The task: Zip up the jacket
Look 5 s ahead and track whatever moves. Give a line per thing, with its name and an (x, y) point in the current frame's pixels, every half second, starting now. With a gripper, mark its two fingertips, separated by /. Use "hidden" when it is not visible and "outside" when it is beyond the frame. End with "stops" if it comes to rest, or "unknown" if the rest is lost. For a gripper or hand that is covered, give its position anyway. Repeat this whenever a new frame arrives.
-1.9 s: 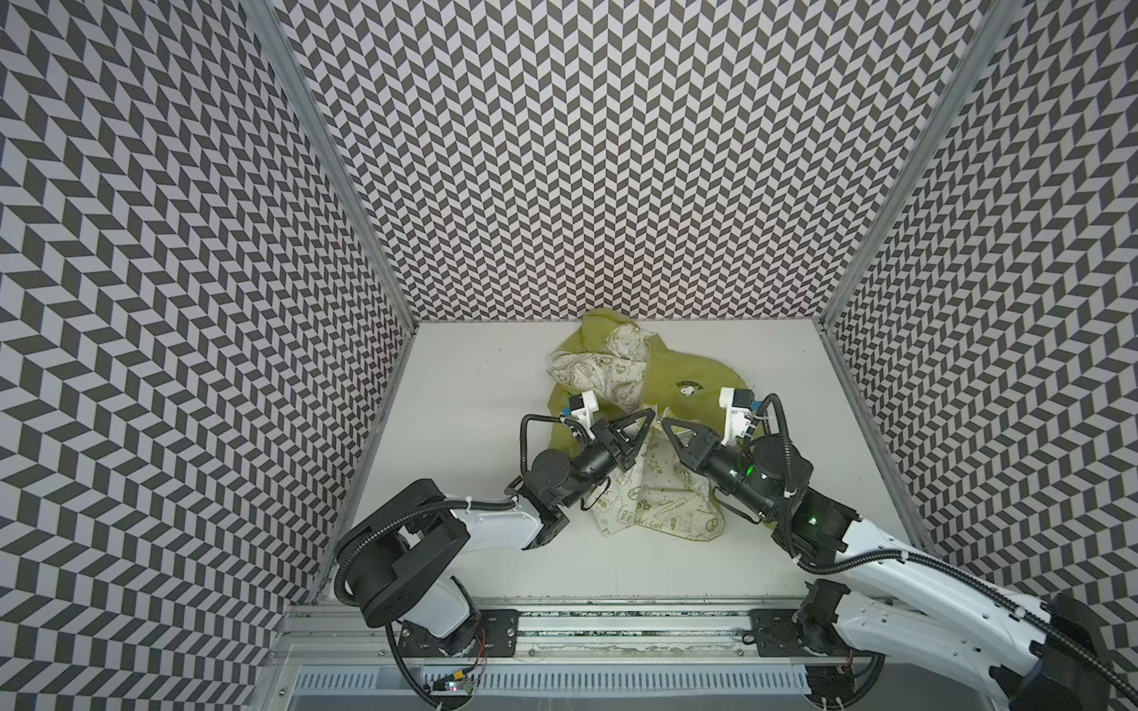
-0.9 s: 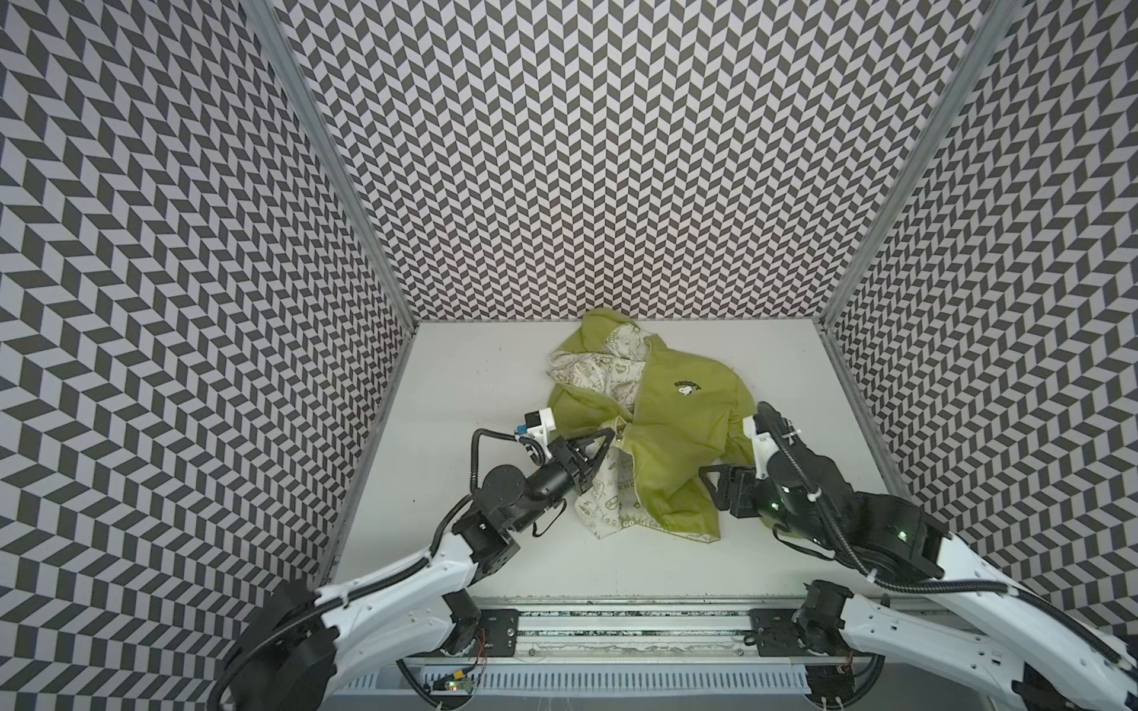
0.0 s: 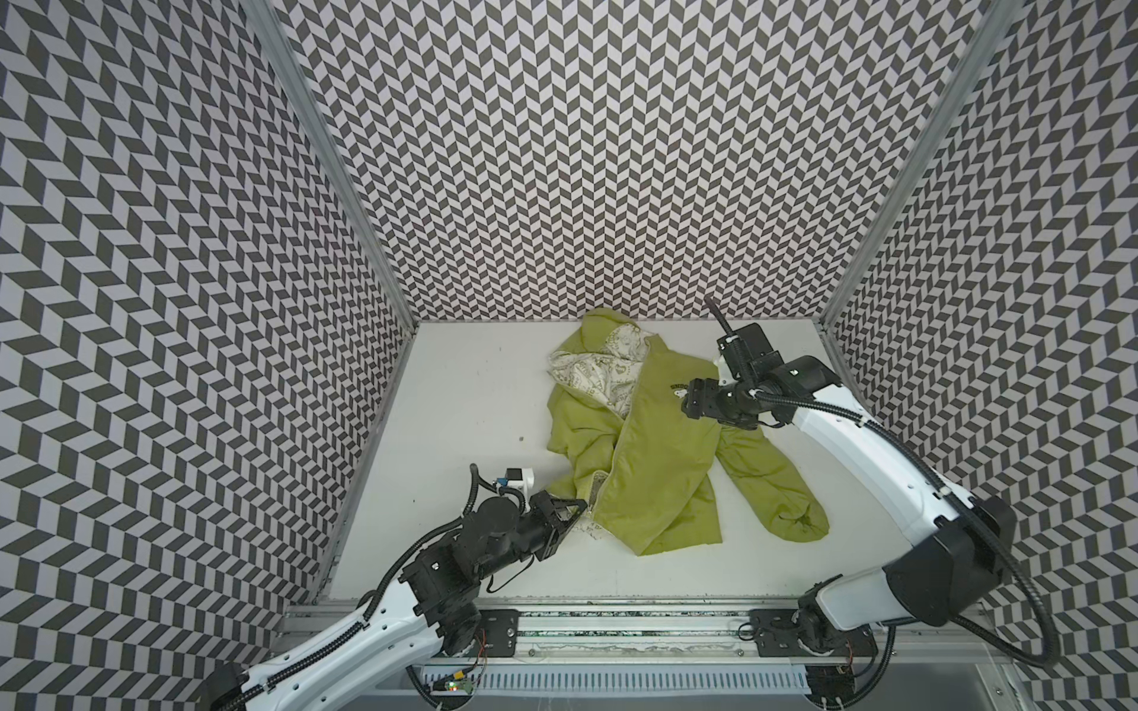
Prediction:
green jacket: (667, 437) (665, 437) (664, 437) (654, 437) (619, 423) (601, 412) (608, 411) stops
robot's left gripper: (586, 506)/(586, 505) (581, 516)/(581, 516) (579, 516)/(579, 516) (564, 496)/(564, 496) (550, 459)/(550, 459) (544, 400)/(544, 400) (578, 463)/(578, 463) (572, 486)/(572, 486) (560, 490)/(560, 490) (563, 496)/(564, 496) (562, 502)/(562, 502)
robot's right gripper: (686, 405)/(721, 412) (718, 383)/(753, 395) (714, 385)/(742, 401) (703, 418)/(703, 419) (628, 385)/(628, 385) (655, 342)/(655, 342) (689, 405)/(700, 418) (704, 396)/(731, 409) (595, 380)/(615, 378) (562, 396)/(586, 389) (573, 381)/(573, 381)

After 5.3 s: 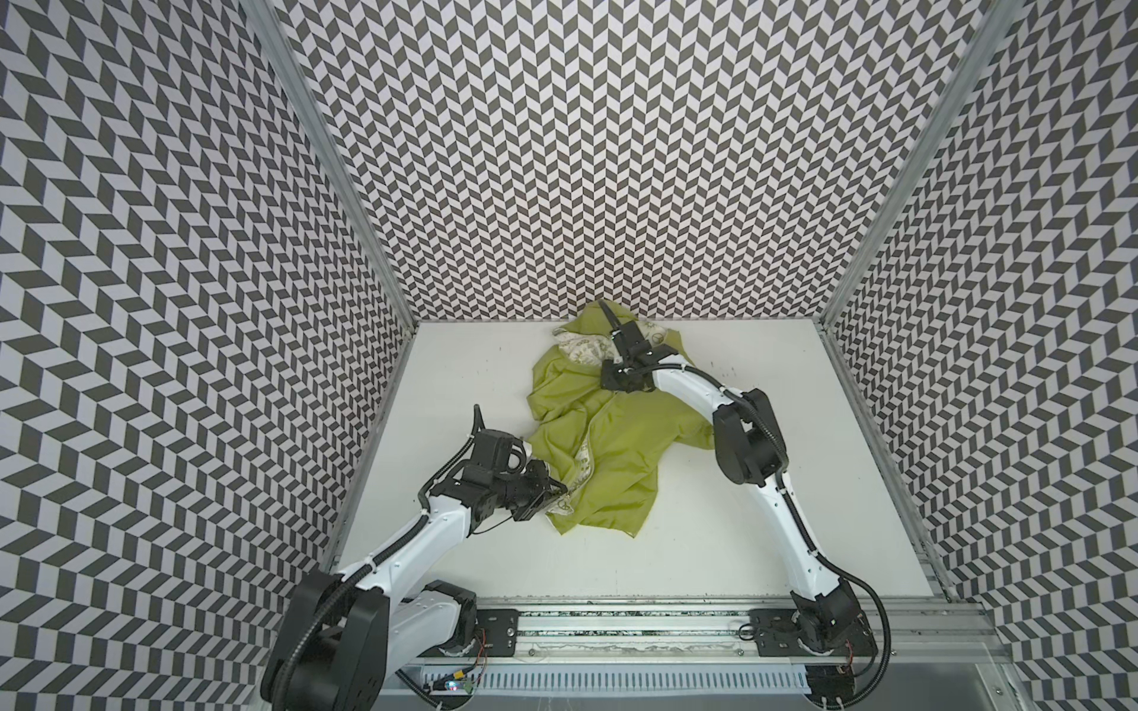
green jacket: (617, 412) (695, 411) (716, 423) (718, 434) (709, 438) (684, 442) (655, 444) stops
robot's left gripper: (566, 490)/(566, 490) (618, 454)/(618, 453) (625, 449)/(625, 449) (605, 446)/(605, 446) (588, 434)/(588, 434) (570, 426)/(570, 426) (562, 419)/(562, 419) (573, 421)/(573, 420) (567, 443)/(567, 442) (558, 460)/(565, 454) (559, 463)/(569, 457)
robot's right gripper: (611, 374)/(611, 374) (706, 381)/(706, 381) (729, 425)/(729, 425) (706, 381)/(723, 393) (778, 431)/(789, 441) (696, 463)/(704, 469) (706, 405)/(724, 419) (616, 415)/(629, 424) (599, 422)/(612, 428) (598, 430)/(611, 436) (598, 431)/(611, 437)

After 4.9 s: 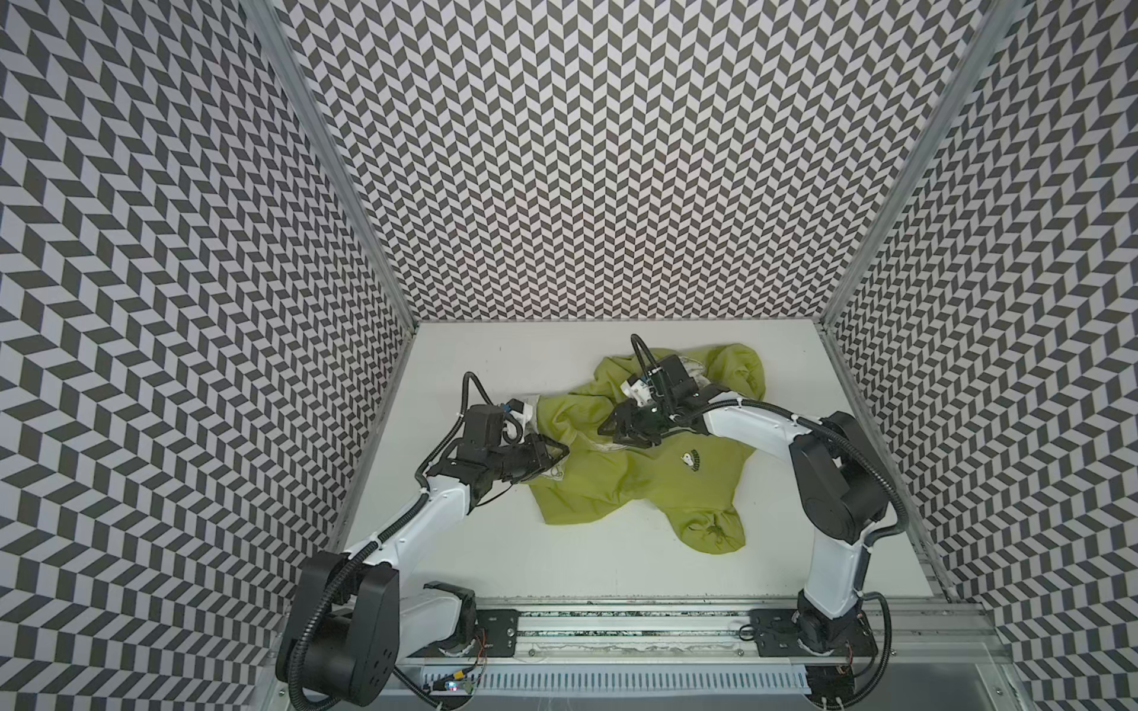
robot's left gripper: (559, 456)/(568, 450) (563, 465)/(573, 460) (559, 456)/(569, 450) (562, 444)/(566, 442) (568, 438)/(570, 436) (589, 420)/(590, 419) stops
robot's right gripper: (598, 431)/(611, 437) (598, 431)/(611, 438) (598, 434)/(611, 441) (599, 436)/(611, 442) (597, 430)/(608, 435) (591, 410)/(596, 415) (598, 403)/(603, 411) (591, 396)/(596, 409) (589, 405)/(593, 417) stops

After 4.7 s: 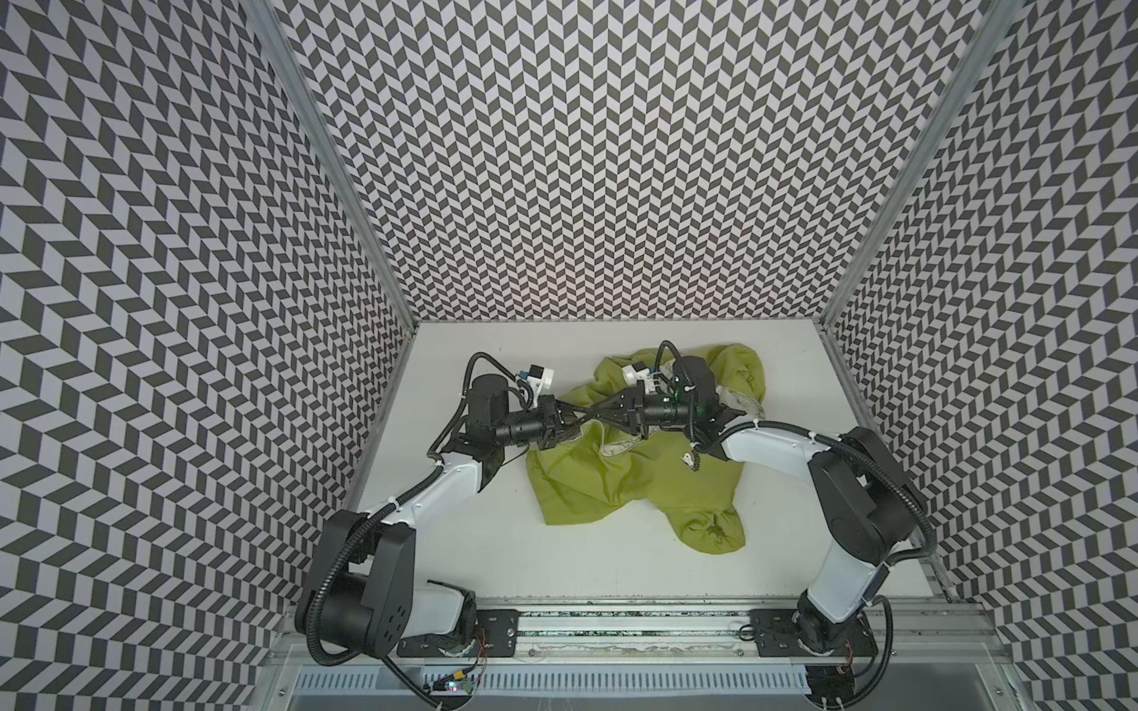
robot's left gripper: (593, 416)/(594, 415) (593, 416)/(594, 415) (593, 416)/(593, 414) (593, 415)/(593, 413) (591, 419)/(594, 414) (589, 422)/(593, 416) (589, 422)/(590, 420) (584, 427)/(589, 419) (589, 441)/(597, 434) (592, 450)/(592, 449) (586, 449)/(586, 449)

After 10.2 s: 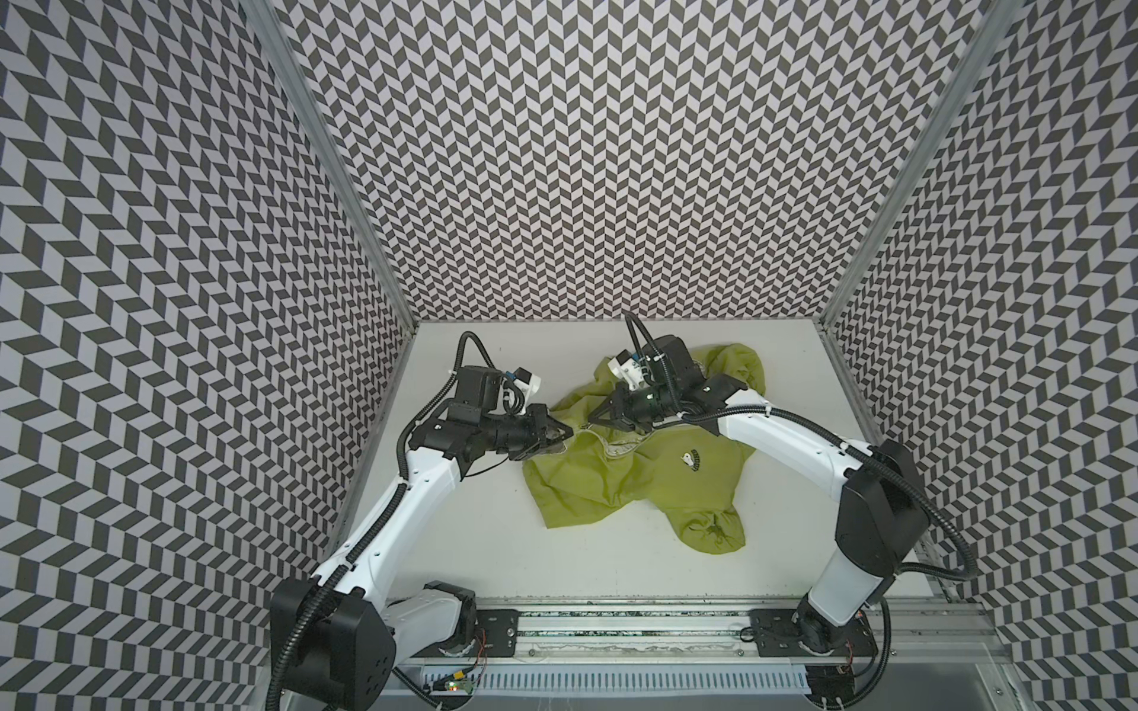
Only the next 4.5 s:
robot's left gripper: (571, 432)/(571, 432) (563, 433)/(563, 433) (557, 432)/(557, 432) (552, 430)/(552, 430) (545, 428)/(545, 428) (541, 426)/(541, 426) (538, 426)/(538, 426) (535, 428)/(535, 428) stops
robot's right gripper: (592, 416)/(592, 416) (598, 414)/(598, 414) (601, 412)/(601, 412) (605, 412)/(605, 412) (607, 404)/(607, 404) (610, 399)/(610, 399) (614, 403)/(614, 403) (620, 402)/(620, 402) stops

